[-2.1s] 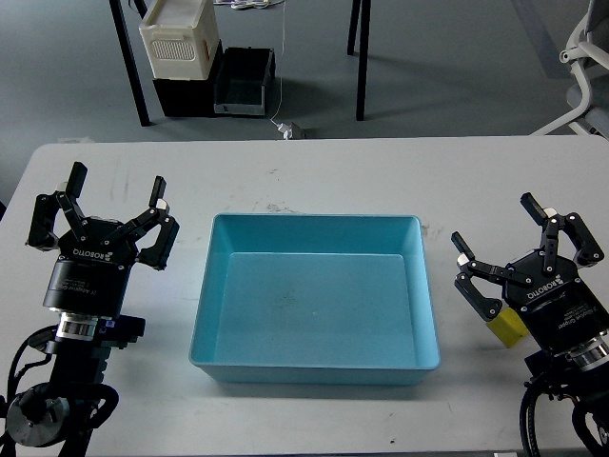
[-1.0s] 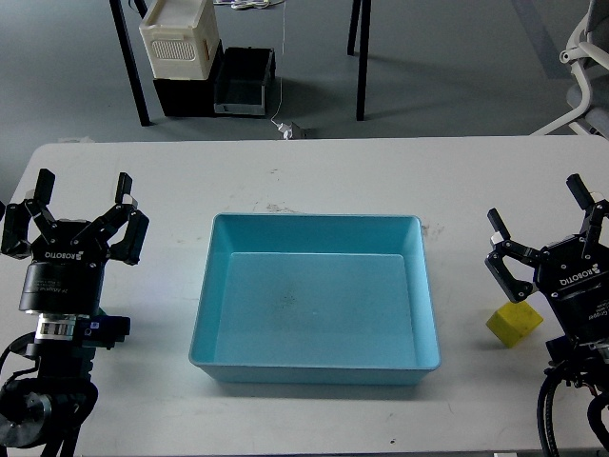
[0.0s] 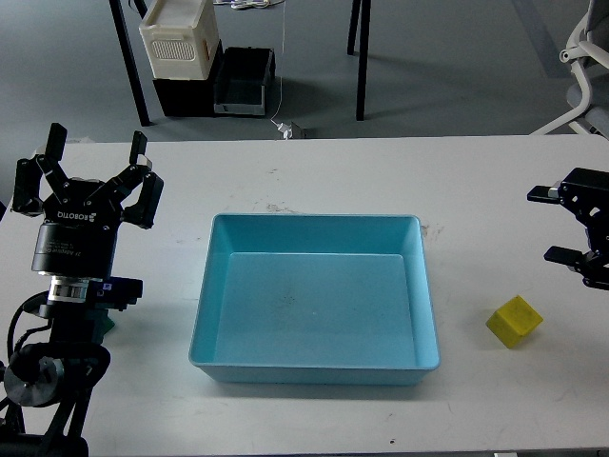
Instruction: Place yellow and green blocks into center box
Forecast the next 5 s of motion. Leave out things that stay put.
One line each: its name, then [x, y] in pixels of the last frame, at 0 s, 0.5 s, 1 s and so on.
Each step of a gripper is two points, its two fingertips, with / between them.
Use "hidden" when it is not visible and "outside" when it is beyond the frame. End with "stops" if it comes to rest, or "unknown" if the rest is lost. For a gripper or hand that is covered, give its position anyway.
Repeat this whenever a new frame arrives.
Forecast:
yellow block: [515, 322] [515, 322] [515, 322] [515, 322] [515, 322] [515, 322] [508, 311] [456, 235] [346, 281] [319, 303] [320, 319]
robot's right gripper: [523, 198]/[545, 249] [523, 217]/[576, 233] [528, 287]/[586, 282] [508, 318]/[563, 304] [485, 328]/[536, 312] [492, 324]/[520, 315] [512, 314]/[512, 314] [421, 224]/[421, 224] [337, 288]/[339, 287] [295, 322]/[339, 292] [277, 301]/[327, 279]

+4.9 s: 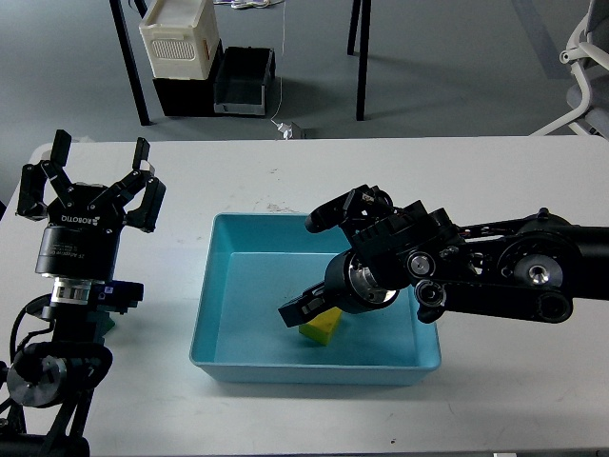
robot's left gripper: [74, 132]/[147, 142] [73, 131]/[147, 141] [71, 115]/[146, 126] [86, 108]/[160, 120] [91, 115]/[164, 128] [87, 119]/[160, 131] [95, 121]/[166, 134] [93, 120]/[165, 132] [96, 121]/[167, 133] [52, 118]/[125, 123] [29, 106]/[118, 126]
robot's right gripper: [283, 307]/[332, 282] [280, 188]/[331, 207] [372, 24]/[376, 95] outside/[412, 26] outside/[589, 44] outside/[590, 174] outside/[554, 220] [586, 205]/[513, 236] [551, 211]/[483, 245] [543, 203]/[477, 237] [575, 205]/[506, 233]

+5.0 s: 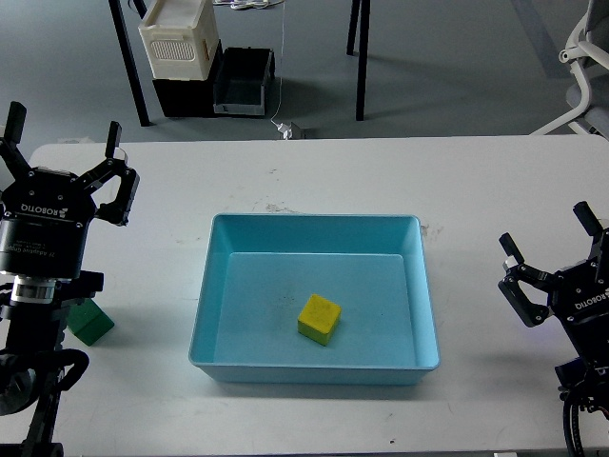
robot's left gripper: [34, 106]/[124, 129] outside/[25, 68] outside/[130, 29] [286, 118]/[247, 152] [216, 185]/[173, 192] [175, 256]/[134, 244] [162, 308]/[131, 280] [137, 300]/[104, 273] [119, 315]/[85, 290] [107, 307]/[71, 283] [104, 312]/[67, 288]
robot's right gripper: [586, 203]/[515, 230] outside/[550, 215] outside/[537, 220] outside/[539, 223] outside/[538, 224] [607, 212]/[537, 226] [607, 217]/[537, 231] stops

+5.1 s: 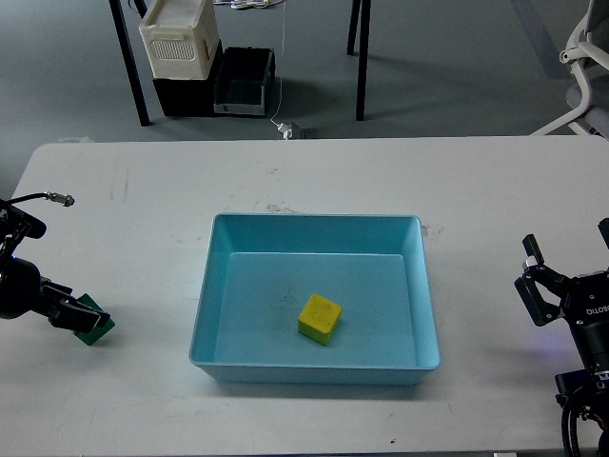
green block: [88, 319] [88, 319] [88, 318] [108, 296] [209, 220] [316, 258] [352, 298] [366, 308] stops
robot's left gripper: [104, 312]/[67, 289] [106, 312]/[70, 288] [98, 323]/[68, 304] [85, 312]/[83, 310] [226, 204]/[226, 204] [340, 270]/[328, 256] [338, 284]/[311, 256] [383, 185]/[348, 175] outside/[391, 1] outside [2, 94]/[95, 106]
robot's right gripper: [606, 220]/[535, 234] [606, 222]/[535, 235] [606, 222]/[535, 236] [607, 222]/[536, 236] [605, 225]/[535, 238] outside/[541, 239] outside/[541, 241] outside/[545, 236] outside/[560, 227] outside/[556, 225] [561, 195]/[492, 218]

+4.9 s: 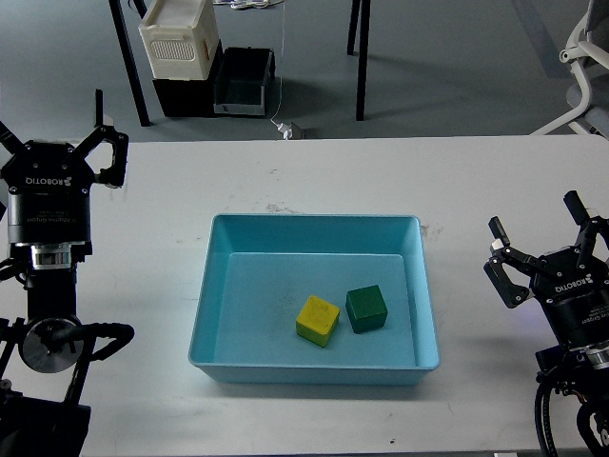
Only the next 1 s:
robot's left gripper: [6, 82]/[99, 96] [45, 162]/[126, 175] [107, 193]/[180, 211]
robot's right gripper: [568, 194]/[498, 216] [536, 191]/[469, 217] [542, 186]/[475, 210]

